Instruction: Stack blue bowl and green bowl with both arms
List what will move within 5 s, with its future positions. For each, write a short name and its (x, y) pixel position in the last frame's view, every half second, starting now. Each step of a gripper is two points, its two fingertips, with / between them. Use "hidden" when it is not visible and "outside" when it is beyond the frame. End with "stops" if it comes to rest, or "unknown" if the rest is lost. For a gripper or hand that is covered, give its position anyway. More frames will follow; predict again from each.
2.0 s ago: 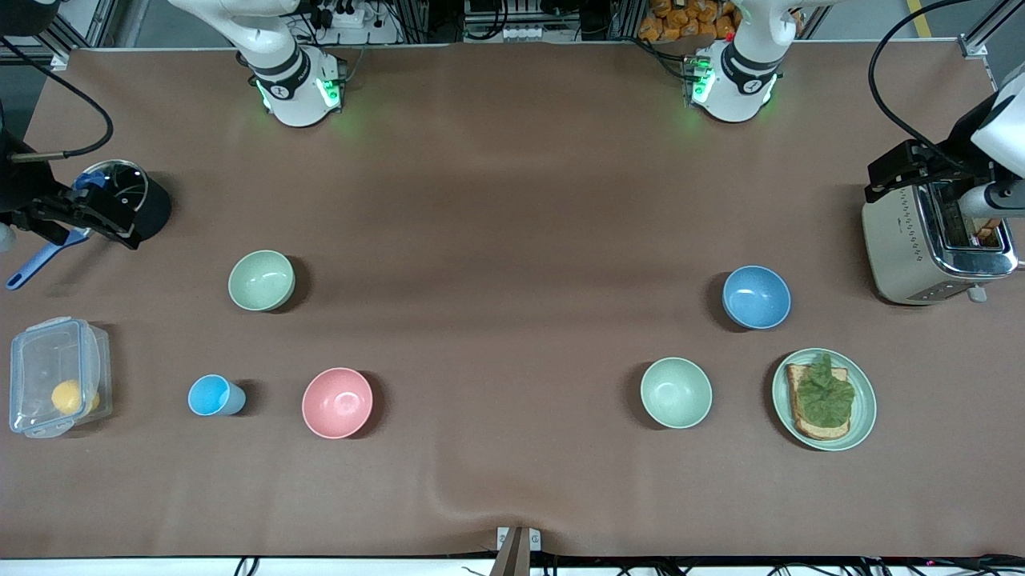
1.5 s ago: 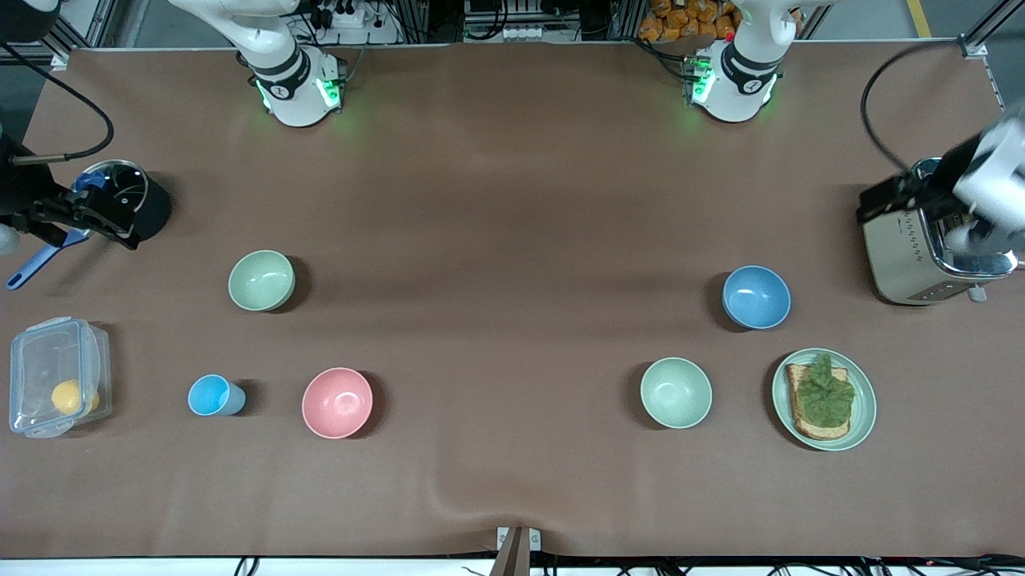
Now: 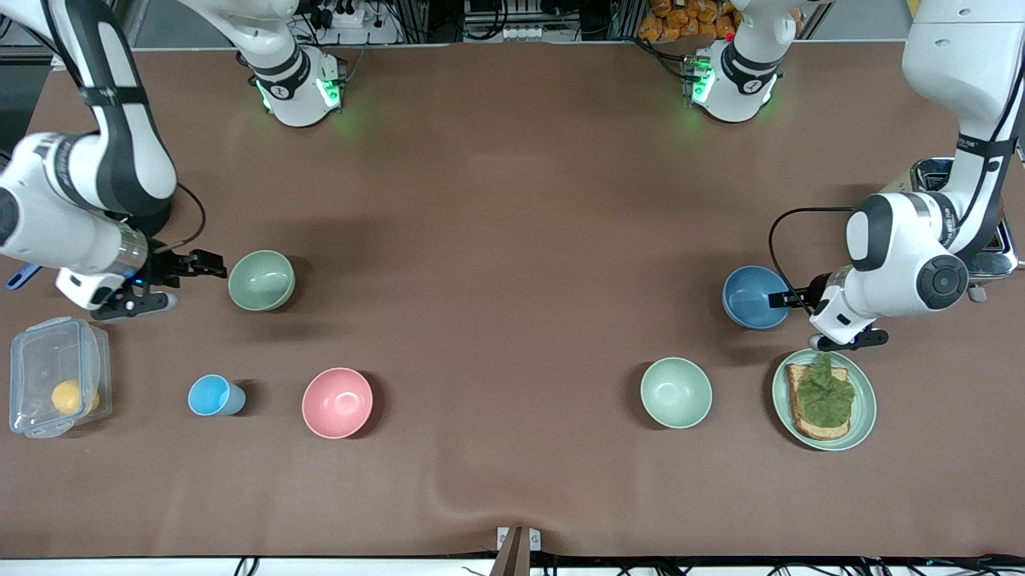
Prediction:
green bowl: (261, 280) (261, 280) (261, 280) (279, 277) (347, 274) (414, 272) (470, 282) (509, 291) (530, 285) (529, 295) (528, 298)
blue bowl: (756, 298) (756, 298) (756, 298) (756, 306) (761, 311) (767, 317) (762, 325) (764, 322) (718, 311) (673, 302) (641, 296)
robot's left gripper: (773, 302)/(806, 298) (771, 303)/(797, 299) (774, 303)/(793, 301) (783, 303)/(785, 302) (790, 307)/(792, 307) (800, 314)/(802, 314) (797, 325)/(799, 325) (803, 322)/(806, 322) (749, 308)/(751, 308) (712, 299)/(714, 299) (669, 287)/(672, 287)
robot's right gripper: (180, 283)/(223, 274) (208, 293)/(244, 284) (225, 295)/(243, 289) (254, 285)/(255, 284) (301, 278)/(303, 277) (387, 265)/(389, 266) (451, 270)/(452, 271) (488, 273)/(490, 274) (510, 267)/(511, 268) (510, 279)/(511, 280) (488, 274)/(506, 296)

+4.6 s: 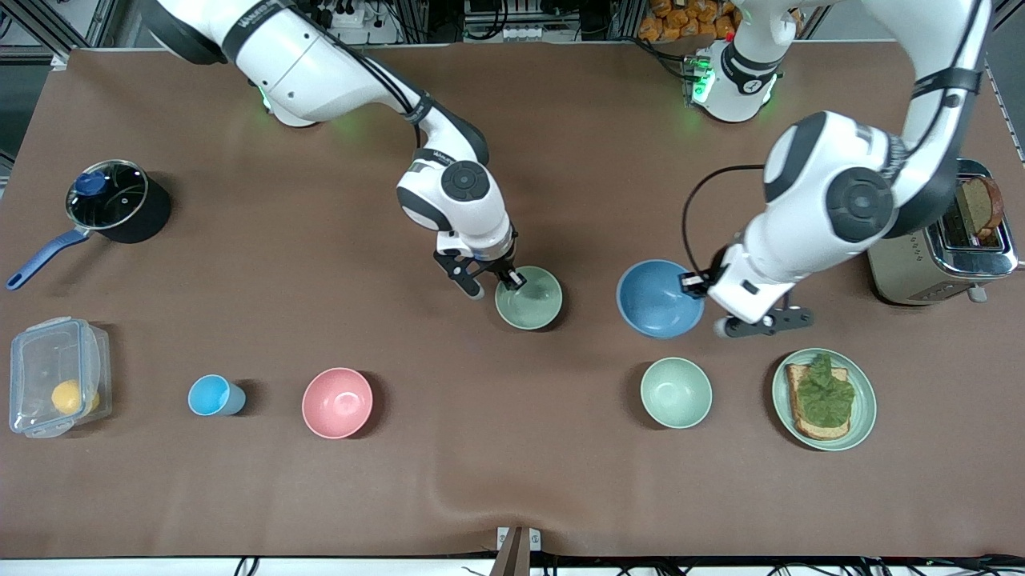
blue bowl: (660, 299) (633, 294) (611, 291) (577, 291) (551, 292) (538, 294) (531, 295) stops
robot's left gripper: (696, 294)/(698, 294) (666, 287)/(668, 286) (645, 282)/(647, 281) (610, 282)/(612, 281) (577, 282)/(579, 281) (566, 282)/(567, 281) (559, 283)/(561, 283) (556, 284)/(558, 284) (552, 288)/(558, 285) (540, 297)/(571, 284) (592, 312)/(634, 292)
robot's right gripper: (505, 281)/(511, 286) (478, 269)/(500, 299) (449, 282)/(468, 319) (463, 295)/(473, 334) (481, 292)/(487, 331) (491, 290)/(497, 328) (490, 293)/(495, 331) (491, 293)/(495, 332) (491, 293)/(495, 332) (488, 293)/(492, 332) (447, 281)/(453, 323)

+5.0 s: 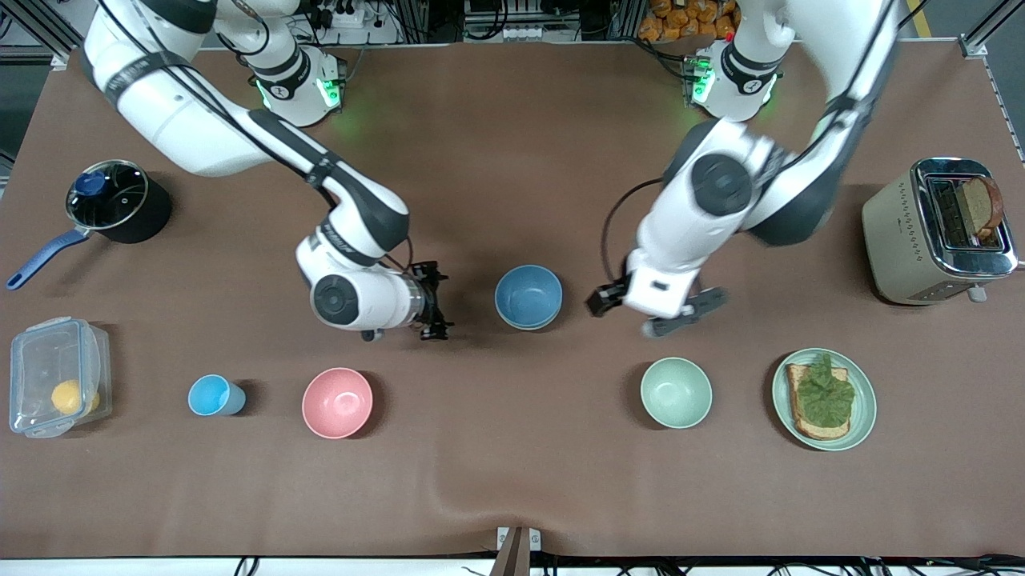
robot's left gripper: (599, 312)/(642, 291) (708, 290)/(756, 264) (776, 268)/(831, 247) (837, 245)/(902, 233) (854, 230)/(921, 221) (854, 223)/(921, 214) (854, 220)/(921, 212) (857, 217)/(925, 210) (855, 216)/(922, 209) (849, 212)/(916, 206) (855, 207)/(922, 200)
robot's right gripper: (444, 280)/(449, 322) (391, 258)/(408, 301) (363, 254)/(388, 295) (264, 257)/(304, 289) (177, 260)/(224, 284) (119, 261)/(168, 283) (39, 245)/(93, 263) (65, 210)/(129, 220) (68, 218)/(128, 229) (65, 219)/(126, 231) (59, 219)/(120, 231)

